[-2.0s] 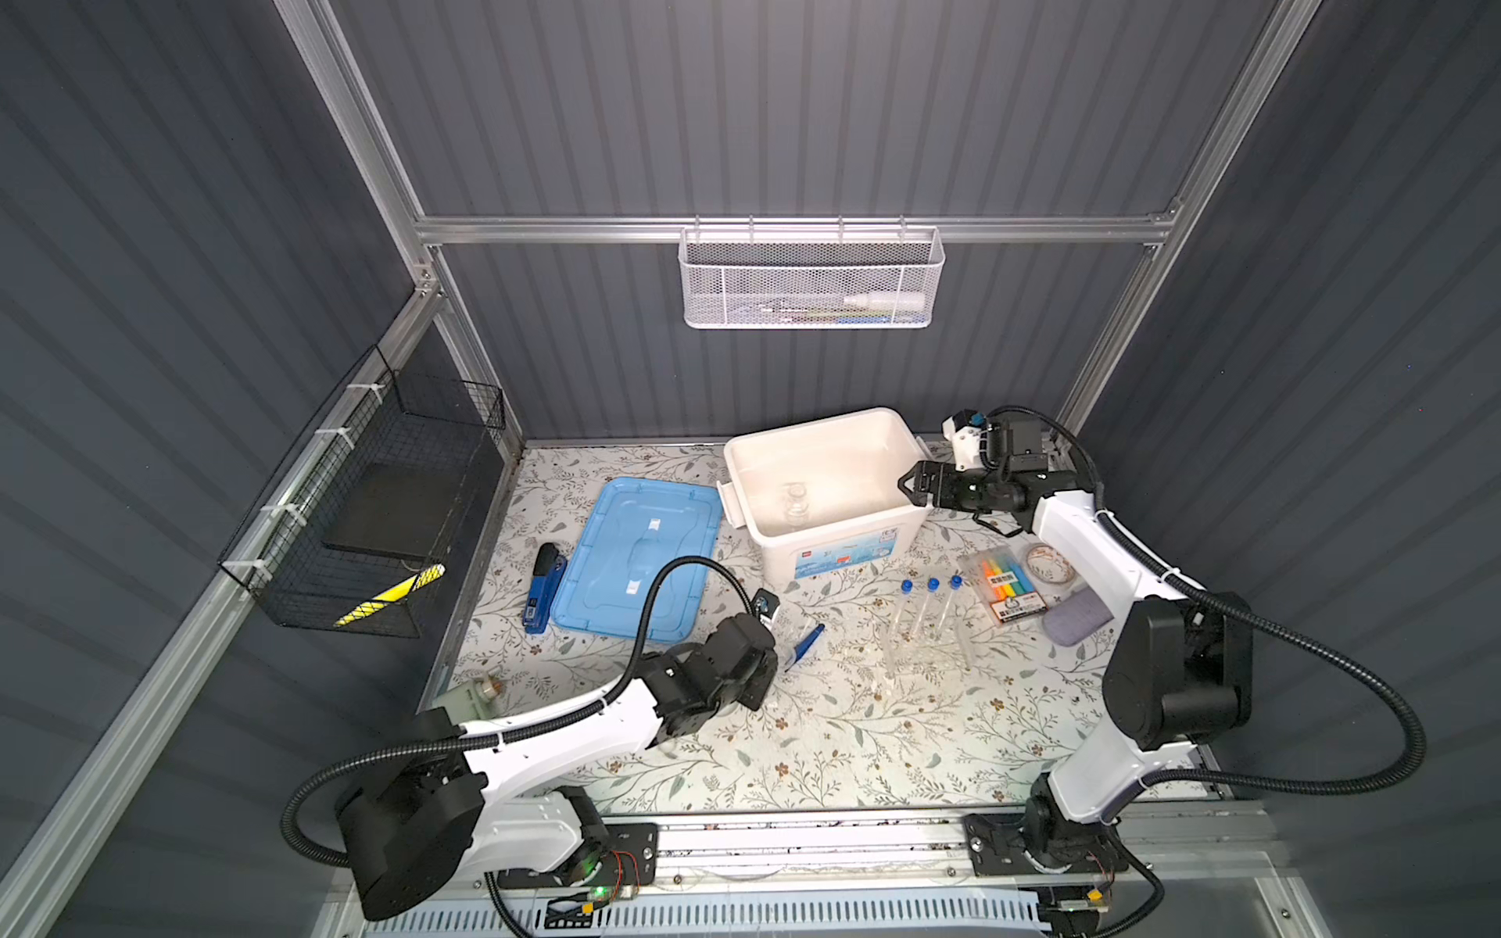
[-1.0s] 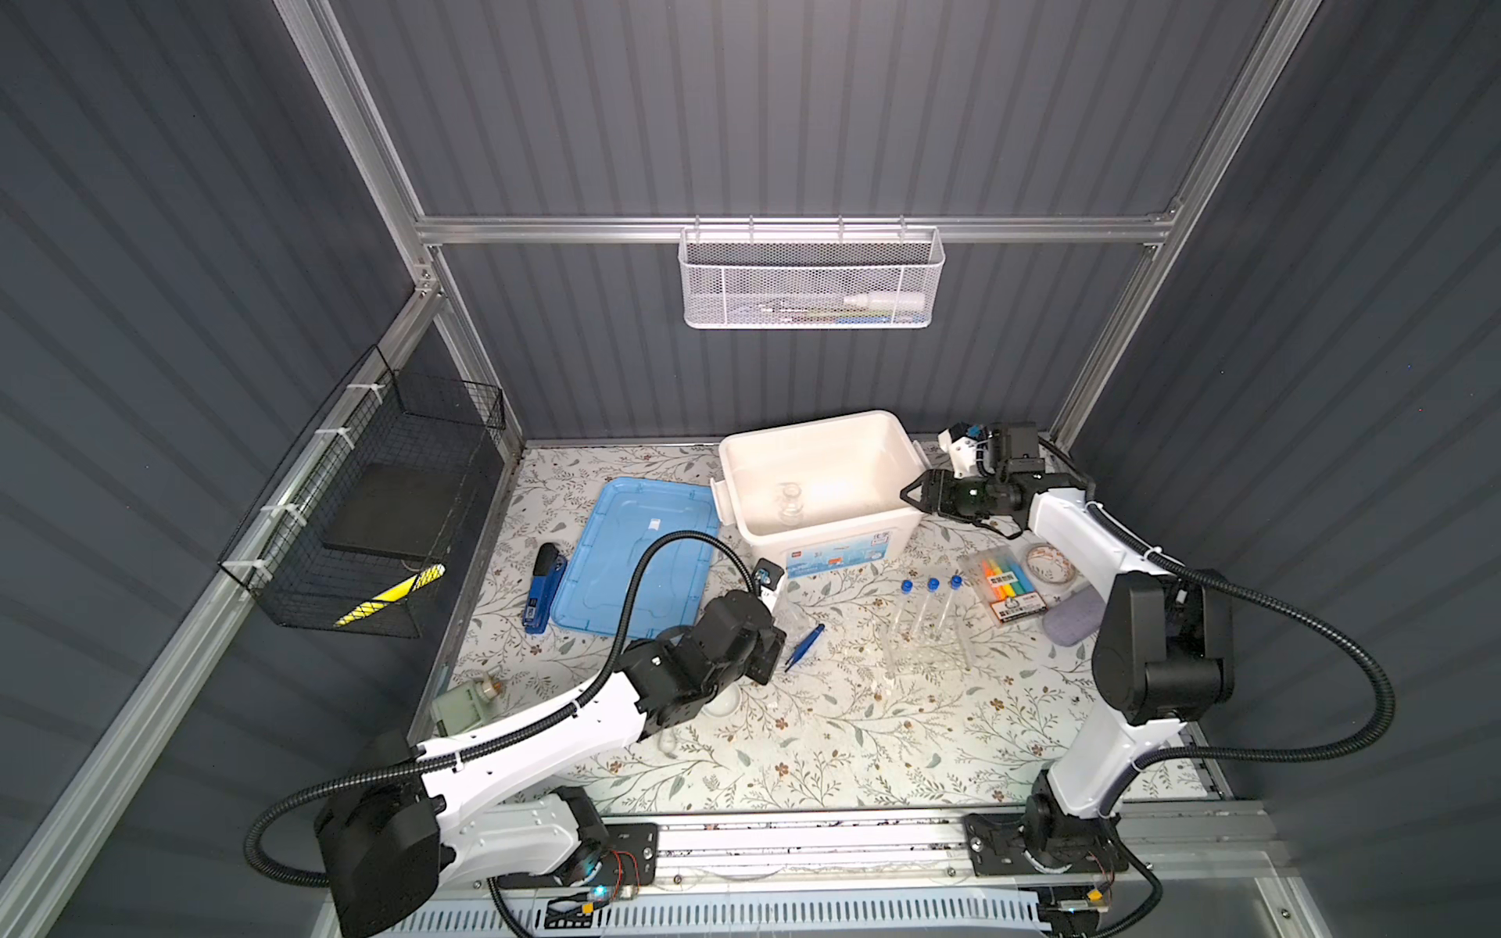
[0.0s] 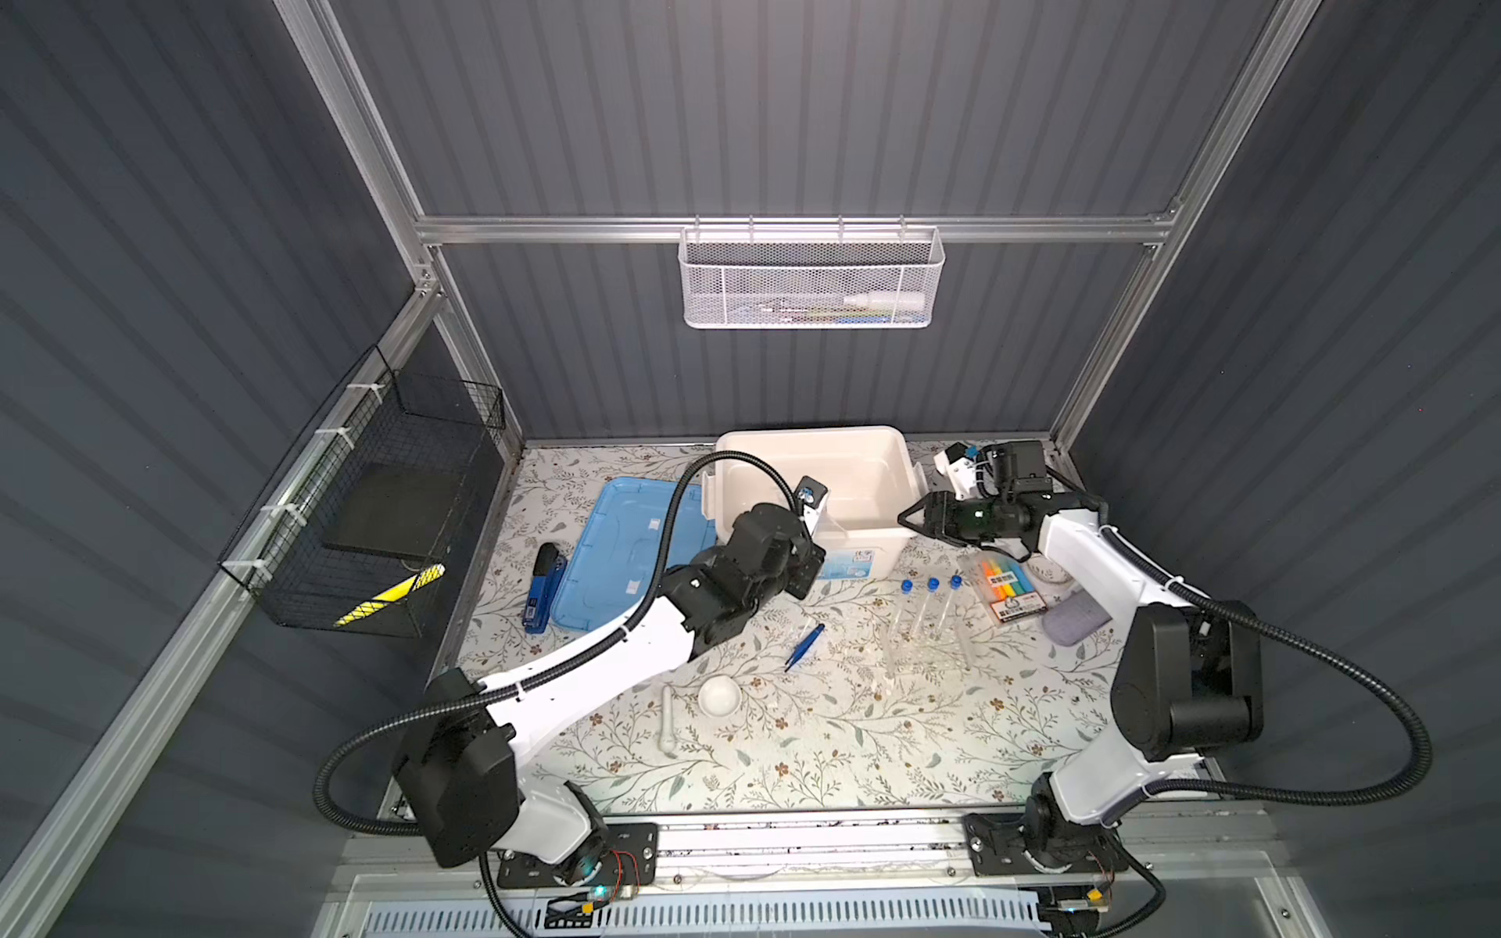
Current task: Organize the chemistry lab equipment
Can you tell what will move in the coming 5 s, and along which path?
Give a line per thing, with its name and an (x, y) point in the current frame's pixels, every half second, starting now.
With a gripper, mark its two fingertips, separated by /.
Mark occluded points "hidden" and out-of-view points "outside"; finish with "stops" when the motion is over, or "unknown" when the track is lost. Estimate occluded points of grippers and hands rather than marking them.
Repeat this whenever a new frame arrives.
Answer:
robot's left gripper: (806, 532)/(808, 534) (822, 493)/(824, 494) (832, 480)/(834, 481) (831, 501)/(833, 503) (822, 510)/(836, 520) (812, 440)/(855, 468) (798, 492)/(845, 531) (777, 598)/(819, 632) (786, 634)/(813, 655) (790, 641)/(811, 657) (801, 646)/(810, 653)
robot's right gripper: (897, 520)/(913, 525) (896, 520)/(914, 526) (896, 517)/(916, 524) (895, 516)/(917, 524) (895, 516)/(918, 525) (898, 506)/(930, 515) (901, 508)/(940, 518) (905, 512)/(946, 522) stops

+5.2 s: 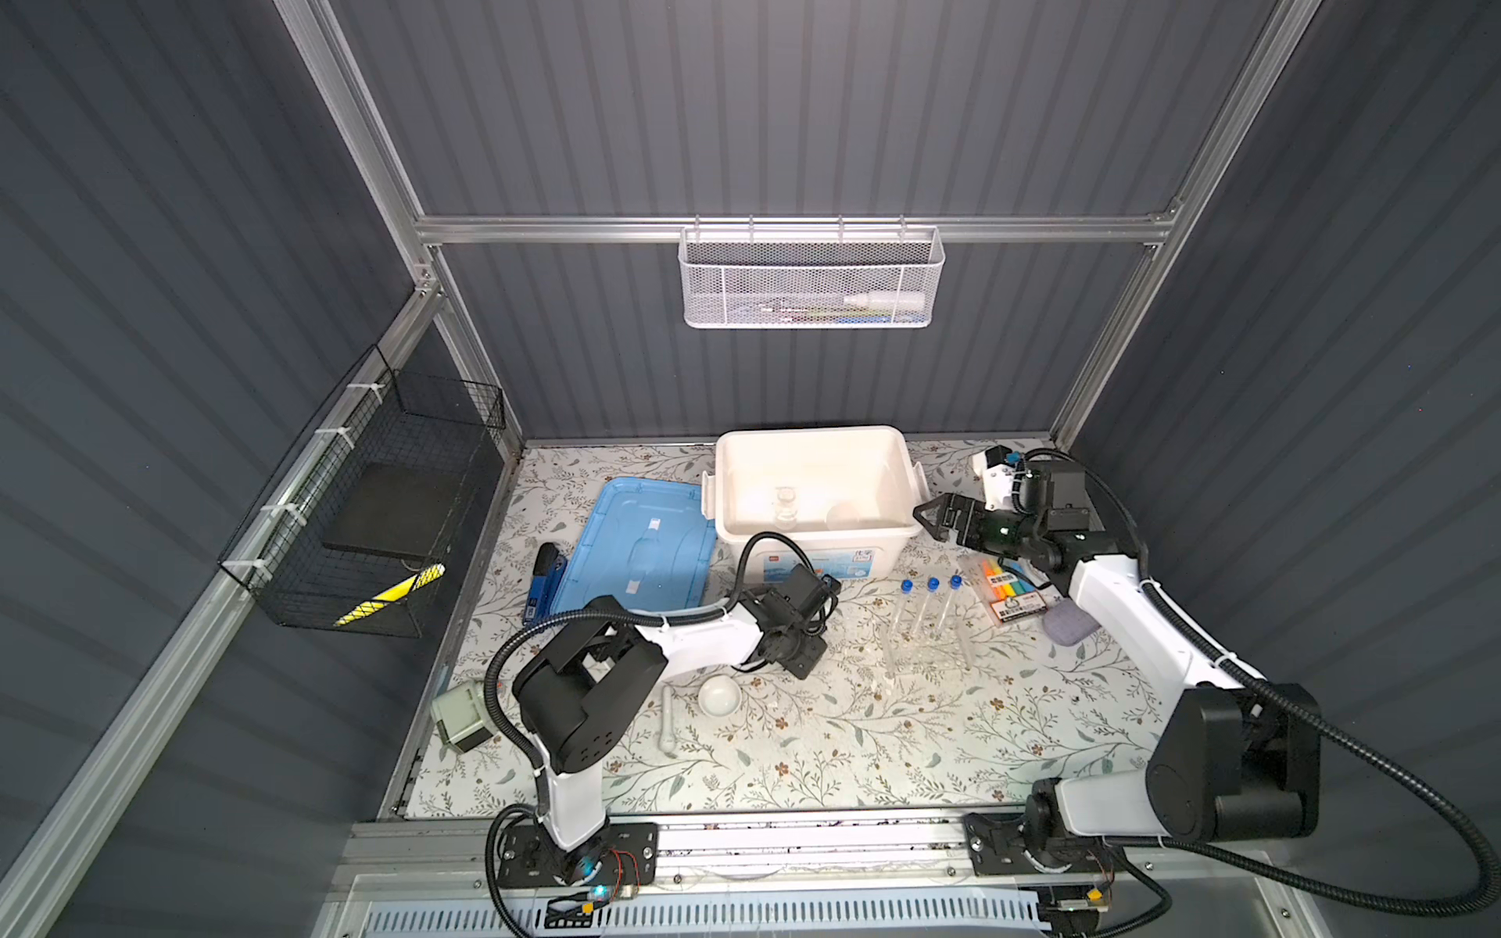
blue tweezers: hidden (811, 635) (823, 588) (824, 535) (815, 495) hidden hidden hidden (800, 528) stops
robot's left gripper: (803, 648)/(809, 652) (808, 639)/(812, 643) (815, 599)/(820, 603) (810, 534)/(815, 538) (797, 483)/(802, 485) (805, 500)/(809, 502) (798, 513)/(802, 516) (793, 523)/(806, 531) (780, 472)/(823, 495) (726, 503)/(784, 525) (670, 624)/(733, 625)

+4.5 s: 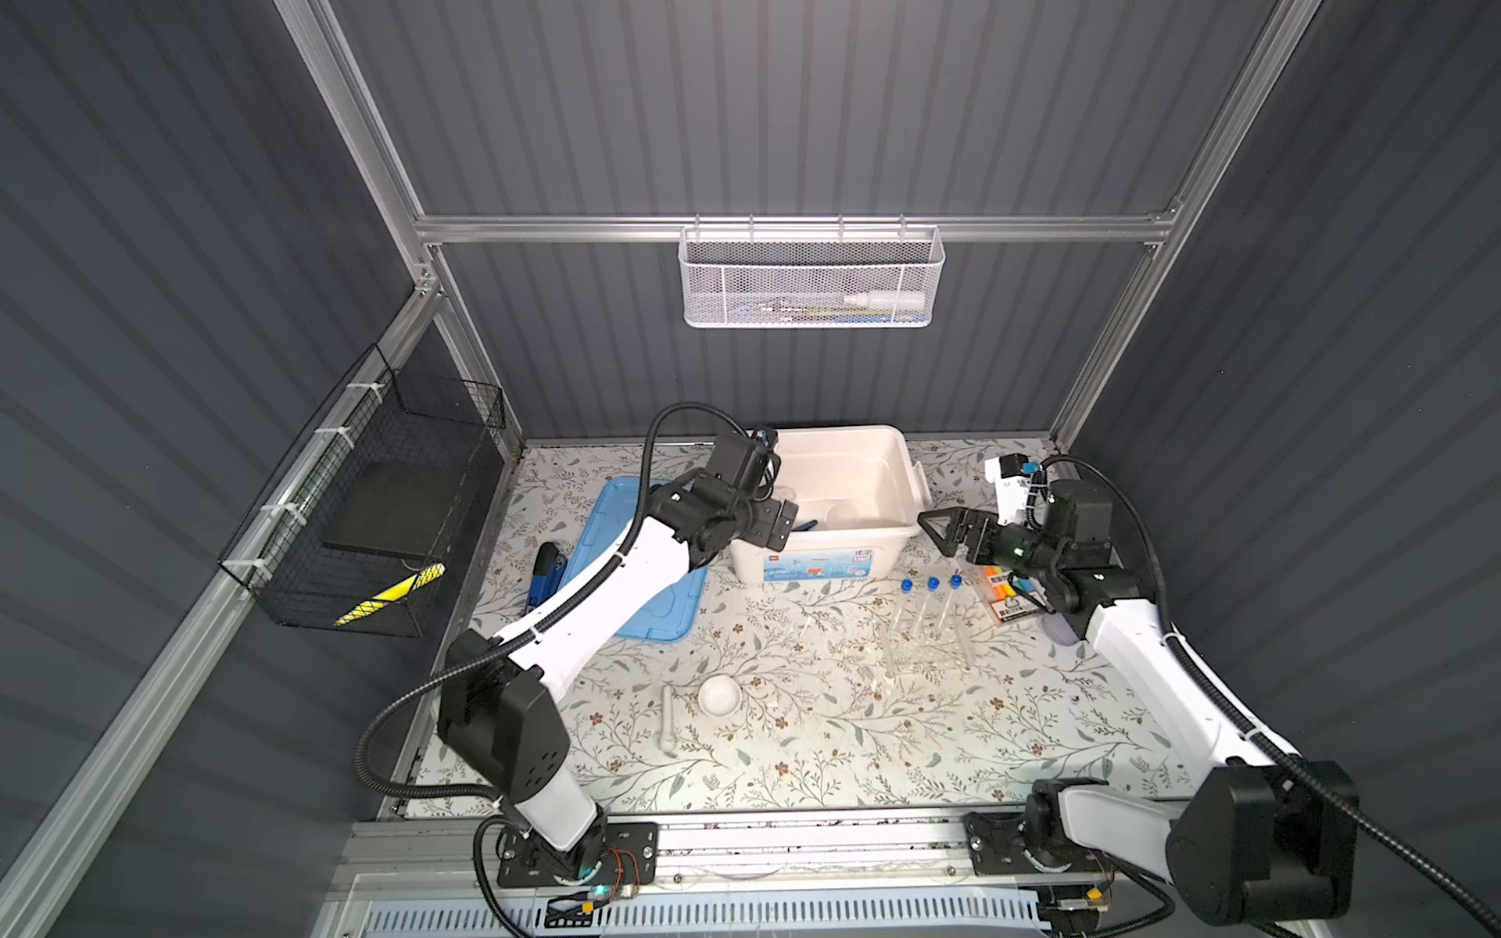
robot's left gripper: (729, 496)/(786, 518) (671, 618)/(734, 620) (683, 672)/(744, 668) (688, 689)/(746, 684) (691, 692)/(746, 688) (693, 696)/(746, 691) (698, 698)/(744, 695) (701, 698)/(741, 695) (708, 687)/(748, 685) (741, 631)/(781, 632) (775, 543)/(818, 548)

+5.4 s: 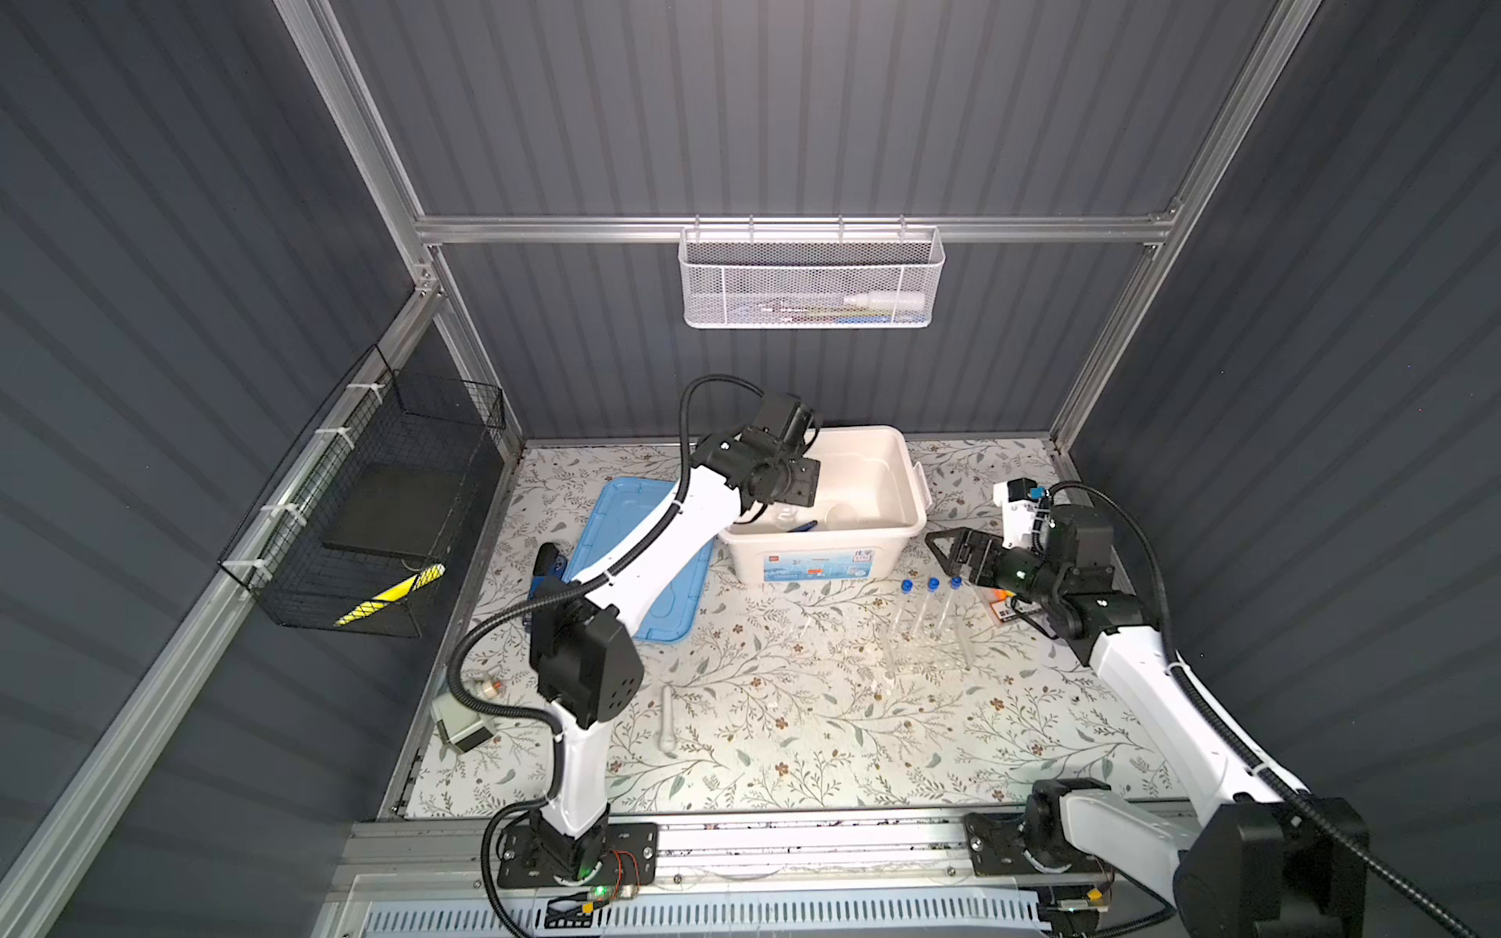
robot's left gripper: (771, 477)/(810, 483) (771, 503)/(804, 514) (769, 519)/(802, 530) (768, 532)/(801, 544) (762, 501)/(812, 516) (702, 483)/(764, 491) (616, 623)/(682, 607) (631, 708)/(681, 692) (659, 724)/(694, 714) (667, 729)/(687, 724) (701, 703)/(710, 701)

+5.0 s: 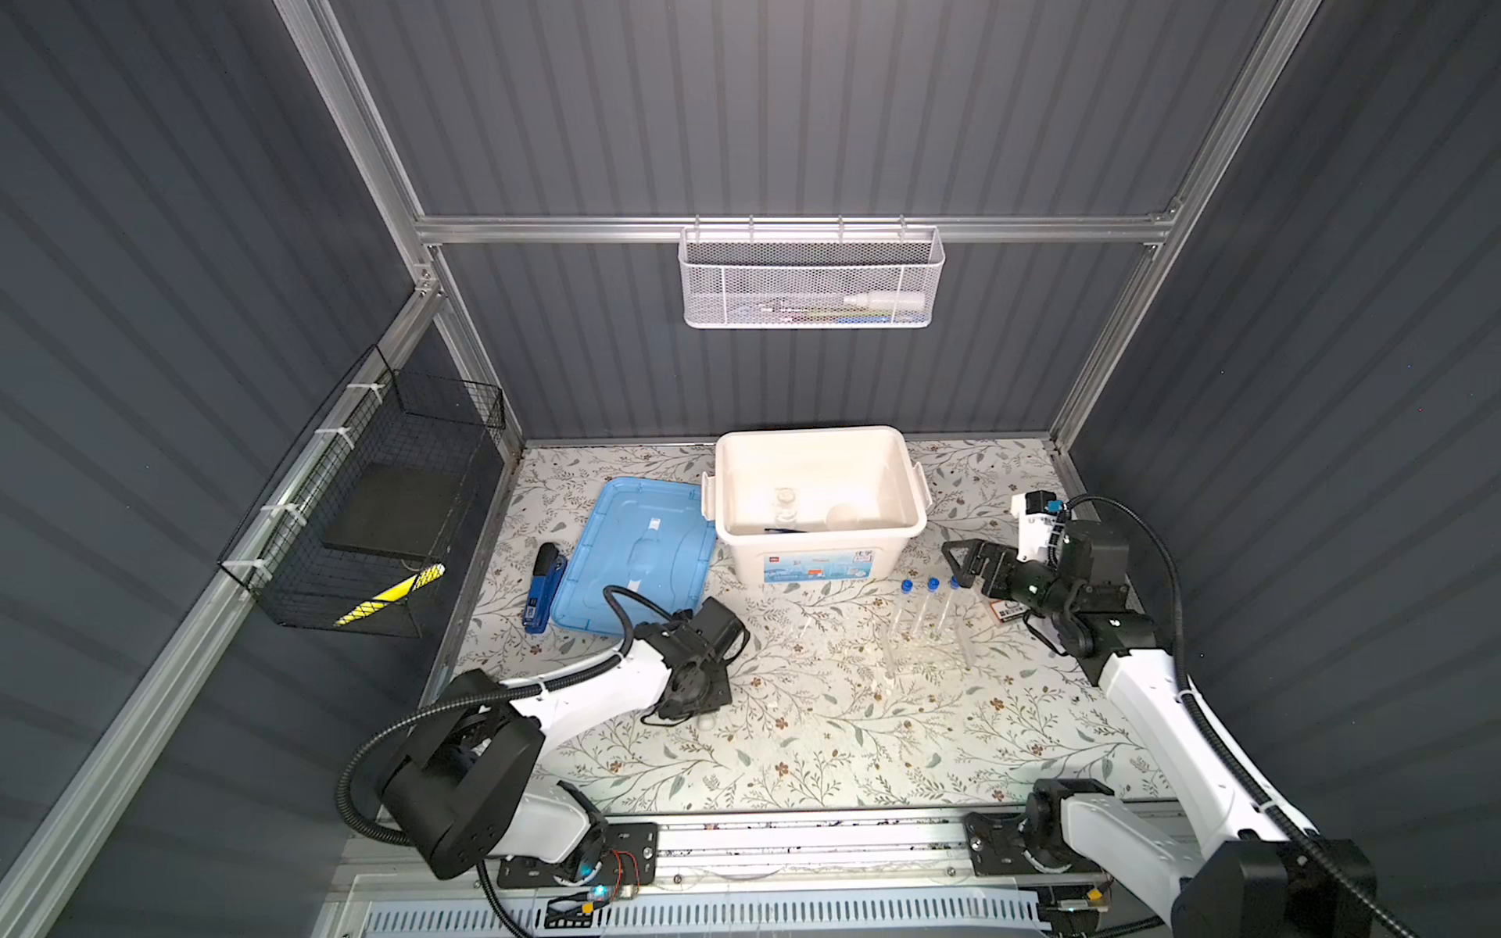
robot's left gripper: (701, 703)/(710, 701) (756, 668)/(765, 667) (817, 608)/(825, 608) (843, 558)/(852, 558) (834, 480)/(842, 480) (830, 486)/(837, 489) (823, 485)/(829, 490) (820, 496)/(829, 503) (809, 490)/(839, 513) (806, 416)/(852, 445) (724, 434)/(783, 451)
robot's right gripper: (945, 547)/(990, 556) (950, 545)/(996, 554) (950, 544)/(996, 554) (945, 538)/(988, 549) (940, 532)/(979, 544) (934, 528)/(972, 541) (930, 527)/(968, 540) (931, 526)/(970, 539) (939, 526)/(982, 537) (969, 525)/(1017, 536) (974, 536)/(1023, 549)

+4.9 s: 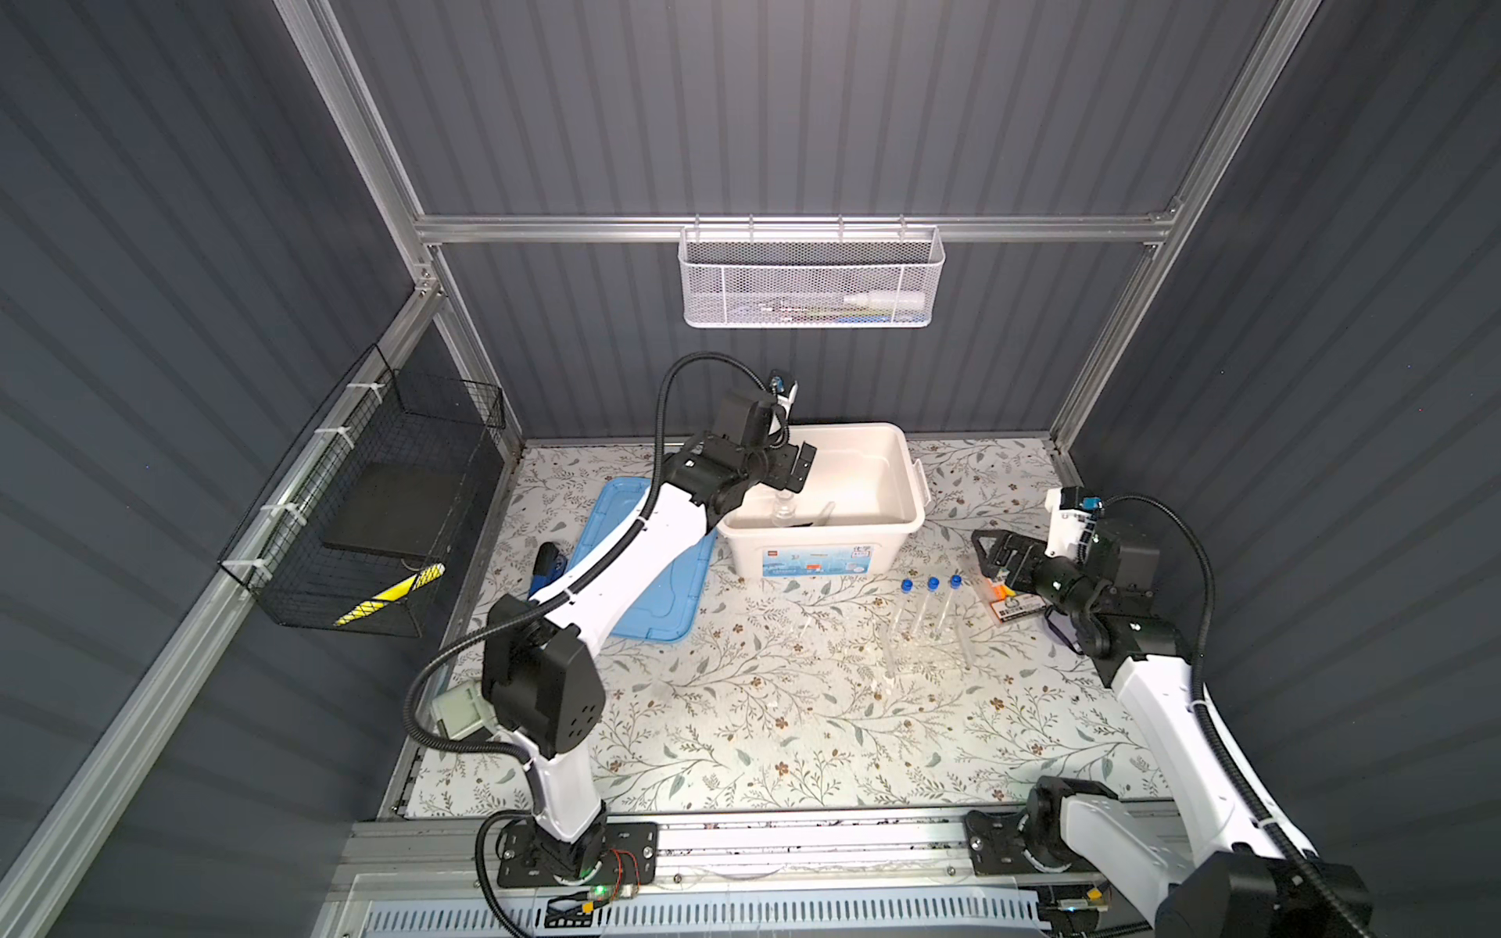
robot's left gripper: (747, 429)/(803, 451) (611, 506)/(672, 502) (634, 548)/(680, 541) (669, 569)/(703, 563) (704, 555)/(739, 551) (711, 554)/(746, 550) (698, 588)/(730, 585) (730, 599)/(760, 594) (656, 594)/(693, 582) (573, 613)/(611, 594) (567, 621)/(599, 604)
robot's right gripper: (975, 535)/(1023, 548) (972, 536)/(1019, 548) (962, 537)/(1006, 549) (959, 530)/(1000, 543) (959, 530)/(999, 543) (960, 530)/(1000, 543) (960, 530)/(1001, 543) (960, 530)/(1001, 542) (959, 530)/(999, 543) (886, 539)/(930, 536) (779, 586)/(825, 570)

